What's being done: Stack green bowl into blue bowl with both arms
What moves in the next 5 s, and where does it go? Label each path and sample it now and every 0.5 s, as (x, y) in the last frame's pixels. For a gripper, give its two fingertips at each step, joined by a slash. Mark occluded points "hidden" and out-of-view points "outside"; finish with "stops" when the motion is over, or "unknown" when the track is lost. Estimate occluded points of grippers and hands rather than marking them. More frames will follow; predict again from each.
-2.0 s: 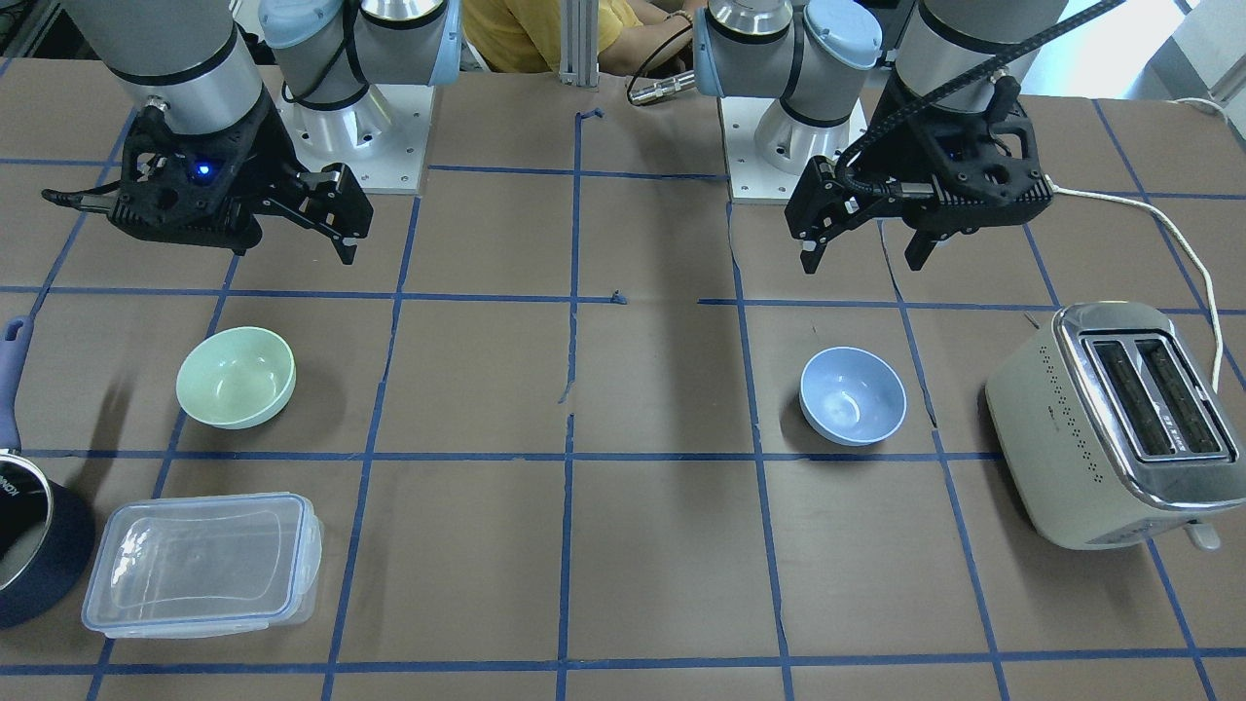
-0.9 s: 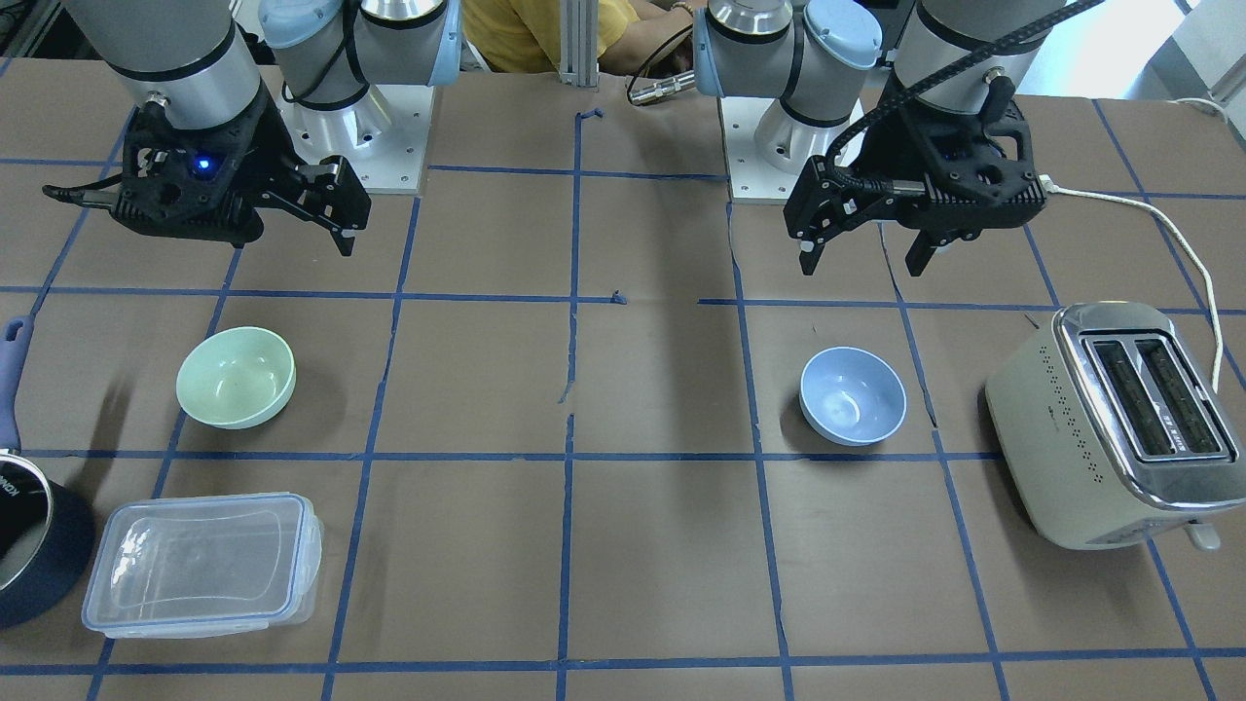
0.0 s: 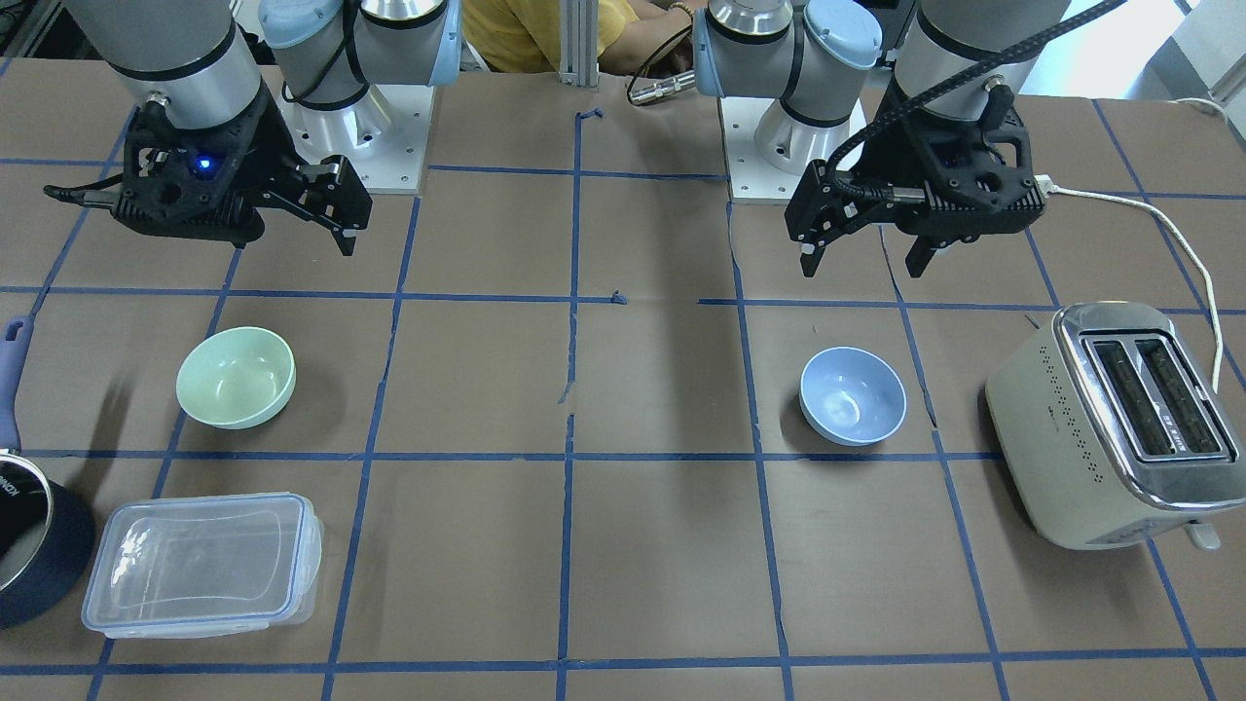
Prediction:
blue bowl: (853, 395) (853, 395) (853, 395) (853, 395) (853, 395) (853, 395) (853, 395) (849, 394) (787, 377) (715, 367) (643, 363)
robot's left gripper: (910, 263)/(813, 266) (912, 264)/(815, 267) (905, 262)/(812, 266) (909, 265)/(817, 266) (952, 294)/(866, 293) (956, 357)/(885, 355) (936, 385)/(875, 381) (895, 392)/(875, 390) (850, 380)/(847, 380) (736, 363)/(733, 363) (645, 343)/(642, 343)
robot's right gripper: (348, 248)/(250, 241) (348, 248)/(251, 241) (348, 248)/(251, 240) (349, 247)/(251, 240) (348, 246)/(250, 238) (328, 258)/(233, 248) (287, 324)/(202, 307) (308, 393)/(233, 378) (310, 409)/(239, 395) (310, 408)/(246, 395) (282, 406)/(271, 403)

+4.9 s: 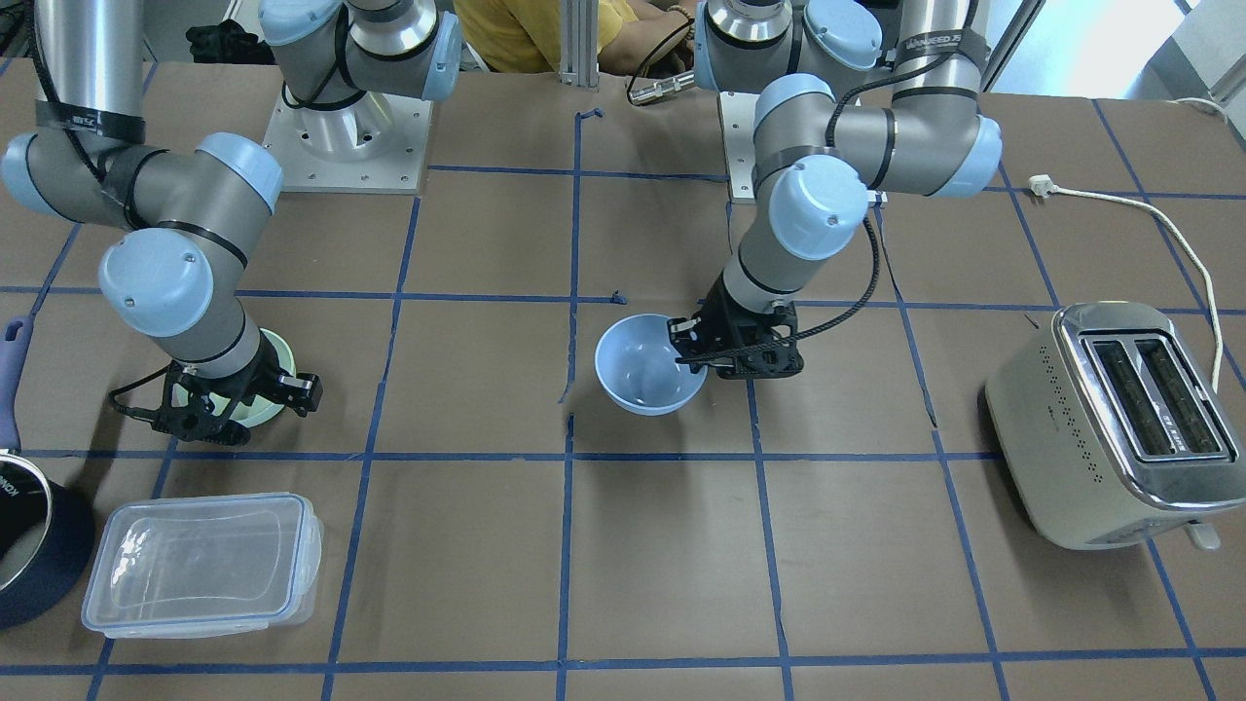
green bowl: (236, 378) (212, 391) (187, 405) (298, 386) (412, 367) (477, 348) (523, 340) (568, 335) stops
blue bowl: (650, 364) (611, 355) (571, 347) stops
robot's left gripper: (654, 346)/(651, 347) (620, 333)/(617, 333) (626, 342)/(603, 342) (708, 348)/(633, 341) (855, 280)/(765, 268) (879, 248)/(784, 236) (891, 255)/(793, 244) (891, 256)/(794, 246) (894, 259)/(797, 254) stops
robot's right gripper: (289, 407)/(266, 402) (263, 408)/(260, 408) (251, 411)/(248, 411) (304, 418)/(300, 417) (461, 389)/(458, 388) (567, 350)/(564, 349) (607, 340)/(604, 340) (619, 336)/(614, 335) (632, 351)/(588, 339) (555, 379)/(473, 361) (405, 350)/(311, 340)

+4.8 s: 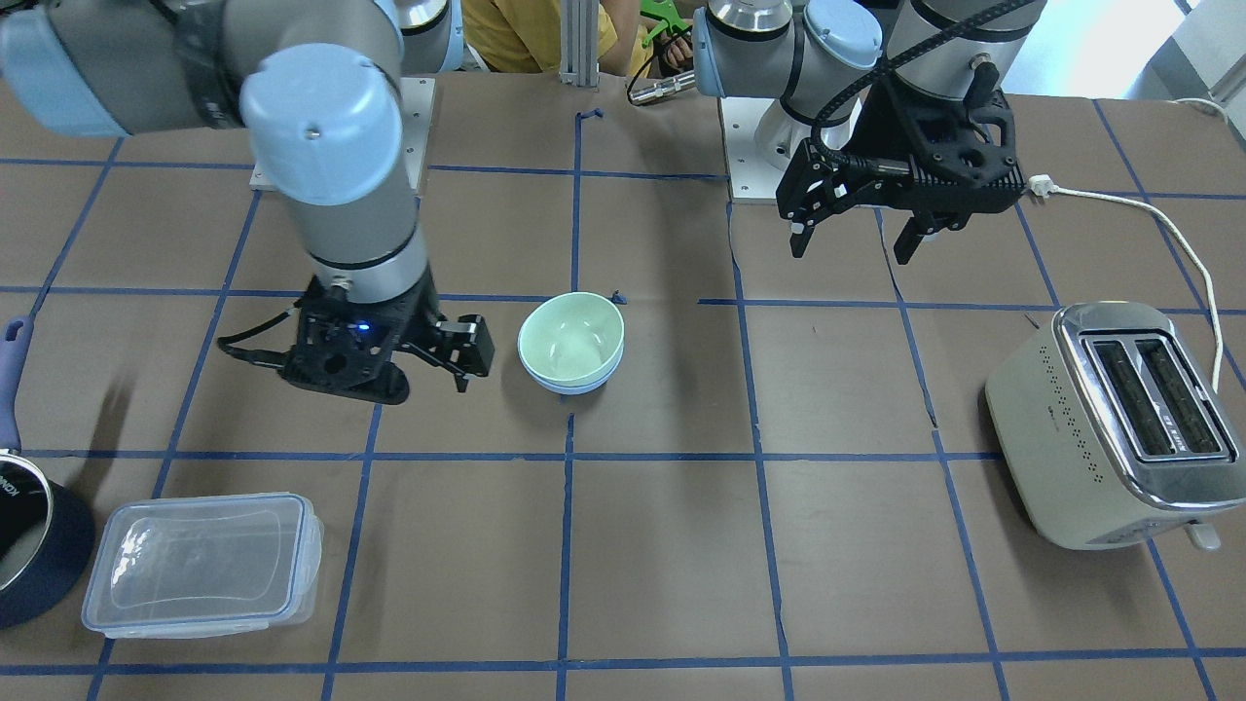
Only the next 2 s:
robot's right gripper: (462, 379)/(373, 364) (387, 293)/(294, 285) (382, 251)/(292, 243) (370, 236)/(280, 226) (352, 227)/(259, 215)

